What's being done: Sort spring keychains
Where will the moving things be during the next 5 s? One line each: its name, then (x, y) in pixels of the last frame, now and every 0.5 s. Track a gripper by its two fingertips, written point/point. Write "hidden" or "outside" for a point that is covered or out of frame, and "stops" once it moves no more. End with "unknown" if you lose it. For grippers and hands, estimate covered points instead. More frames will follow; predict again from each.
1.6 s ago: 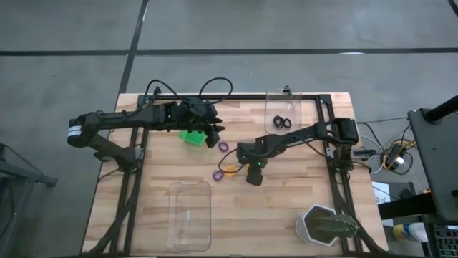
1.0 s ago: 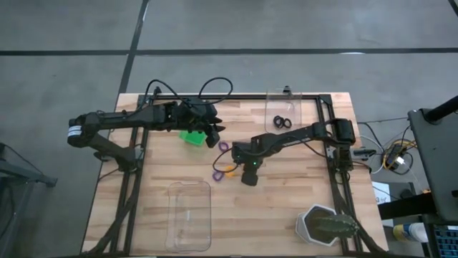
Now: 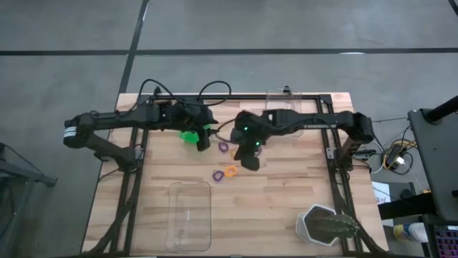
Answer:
orange spring keychain: (235, 153) (233, 149) (230, 145) (226, 145) (224, 143) (221, 143) (212, 143) (200, 152) (197, 178) (195, 194) hidden
robot's left gripper: (218, 123)/(219, 130) (220, 126)/(221, 133) (222, 139)/(221, 148) (225, 136)/(224, 145) (225, 140)/(225, 142) (224, 141)/(224, 141) (212, 140)/(212, 140) (200, 147)/(200, 147) (197, 174)/(197, 174) (196, 193)/(196, 193) (193, 202)/(193, 202)
robot's right gripper: (235, 159)/(235, 159) (230, 150)/(230, 150) (231, 153)/(231, 153) (227, 151)/(227, 151) (226, 149)/(226, 149) (225, 146)/(224, 143) (224, 144)/(223, 136) (225, 140)/(224, 131) (226, 141)/(225, 132) (234, 147)/(233, 138) (238, 149)/(236, 140)

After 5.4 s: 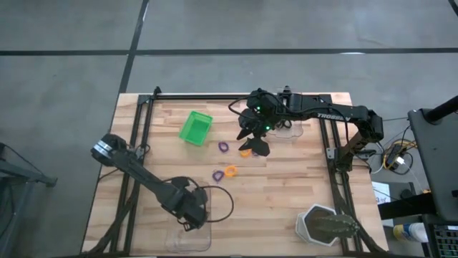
robot's left gripper: (191, 206)/(191, 206) (191, 205)/(193, 210) (192, 190)/(195, 194) (204, 152)/(208, 154) (198, 129)/(201, 131) stops
robot's right gripper: (239, 150)/(237, 141) (241, 151)/(239, 142) (240, 149)/(239, 141) (239, 145)/(241, 136) (240, 151)/(240, 142) (243, 152)/(244, 143) (244, 156)/(244, 147) (242, 159)/(242, 151) (240, 156)/(241, 153) (237, 151)/(237, 151) (239, 157)/(239, 155)

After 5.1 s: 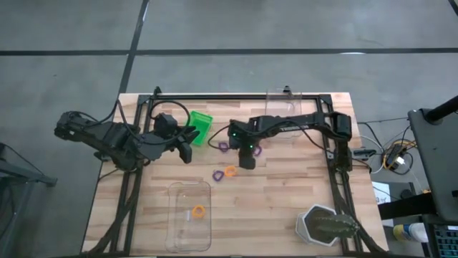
orange spring keychain: hidden hidden hidden hidden (225, 152) (218, 146) (213, 141) stops
robot's left gripper: (196, 127)/(200, 131) (196, 128)/(200, 132) (196, 128)/(200, 132) (196, 128)/(200, 132) (197, 130)/(200, 134) (202, 131)/(205, 136) (206, 134)/(209, 140) (208, 131)/(210, 137) (209, 129)/(211, 135) stops
robot's right gripper: (240, 159)/(240, 155) (242, 158)/(243, 151) (243, 156)/(243, 156) (232, 154)/(232, 154) (226, 160)/(226, 160) (219, 151)/(219, 151) (215, 145)/(215, 145) stops

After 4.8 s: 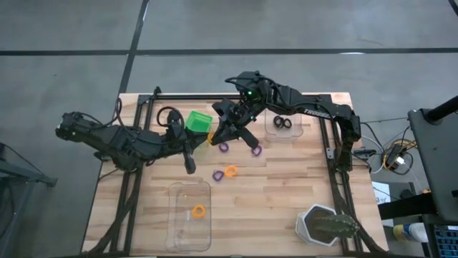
orange spring keychain: (210, 138) (211, 138) (211, 138) (211, 136) (211, 135) (209, 133) (200, 135) (194, 156) (191, 181) (190, 196) hidden
robot's left gripper: (211, 133)/(211, 134) (208, 127)/(211, 133) (210, 126)/(213, 134) (211, 129)/(214, 137) (211, 126)/(214, 133) (213, 129)/(213, 129) (206, 128)/(206, 128) (196, 149)/(196, 149) (192, 184)/(192, 184) (192, 200)/(192, 200) (189, 207)/(189, 208)
robot's right gripper: (212, 144)/(212, 144) (212, 144)/(212, 144) (212, 144)/(212, 144) (213, 142)/(213, 142) (213, 142)/(213, 142) (212, 141)/(212, 141) (210, 138)/(206, 133) (215, 134)/(211, 126) (219, 135)/(217, 126) stops

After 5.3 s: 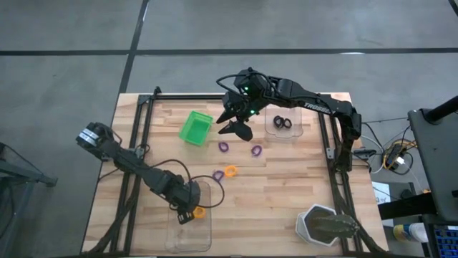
robot's left gripper: (187, 204)/(189, 210) (191, 193)/(193, 200) (198, 163)/(201, 168) (197, 144)/(200, 150) (194, 132)/(197, 139) stops
robot's right gripper: (219, 133)/(217, 124) (224, 140)/(224, 133) (226, 150)/(228, 144) (229, 152)/(233, 145) (234, 163)/(238, 156) (233, 166)/(236, 159) (235, 181)/(233, 172) (234, 182)/(231, 173) (235, 179)/(234, 175) (234, 176)/(234, 176) (220, 168)/(220, 168)

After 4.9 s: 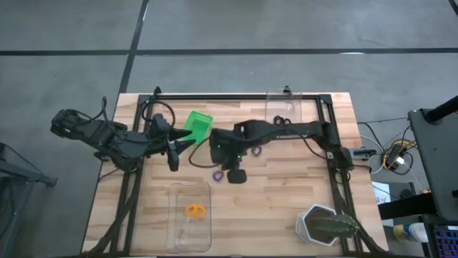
orange spring keychain: hidden (220, 150) (212, 145) (210, 145) (208, 145) (206, 144) (203, 140) (200, 140) (195, 160) (191, 184) hidden
robot's left gripper: (192, 132)/(196, 139) (192, 130)/(195, 139) (197, 131)/(200, 140) (201, 132)/(204, 141) (209, 133)/(212, 143) (209, 134)/(211, 139) (206, 133)/(206, 134) (201, 133)/(202, 134) (200, 151)/(200, 152) (190, 183)/(190, 184) (189, 206)/(189, 206)
robot's right gripper: (223, 170)/(223, 170) (222, 159)/(222, 159) (215, 152)/(215, 152) (212, 152)/(212, 152) (210, 153)/(210, 153) (209, 153)/(209, 153) (208, 150)/(207, 146) (209, 149)/(205, 136) (212, 140)/(210, 125) (215, 143)/(213, 129) (223, 150)/(221, 138)

